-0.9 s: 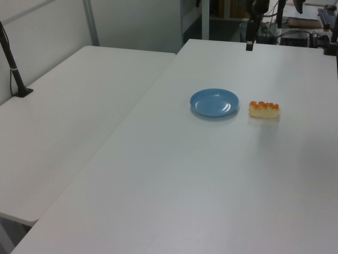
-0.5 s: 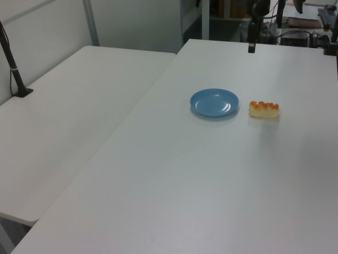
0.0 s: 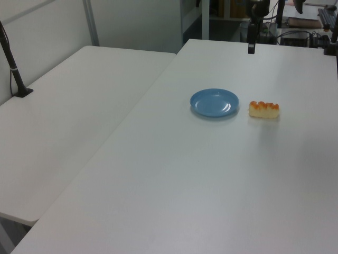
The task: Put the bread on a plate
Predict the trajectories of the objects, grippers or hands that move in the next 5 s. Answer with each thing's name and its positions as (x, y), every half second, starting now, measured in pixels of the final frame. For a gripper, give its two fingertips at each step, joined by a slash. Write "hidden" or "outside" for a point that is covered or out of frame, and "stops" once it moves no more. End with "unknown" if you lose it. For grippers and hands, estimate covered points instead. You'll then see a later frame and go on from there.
yellow bread with orange top: (264, 110) (264, 110) (264, 110) (264, 110) (264, 110) (262, 108) (248, 92) (229, 85) (214, 96) (210, 102) (210, 102)
gripper: (256, 43)/(251, 53) (256, 44)/(251, 54) (256, 56)/(252, 67) (264, 82)/(263, 94) (264, 99)/(264, 113) (261, 108)/(262, 115) (244, 90)/(244, 94) (227, 81)/(226, 85) (213, 96)/(210, 104) (215, 85)/(209, 97) (249, 46)/(243, 56)

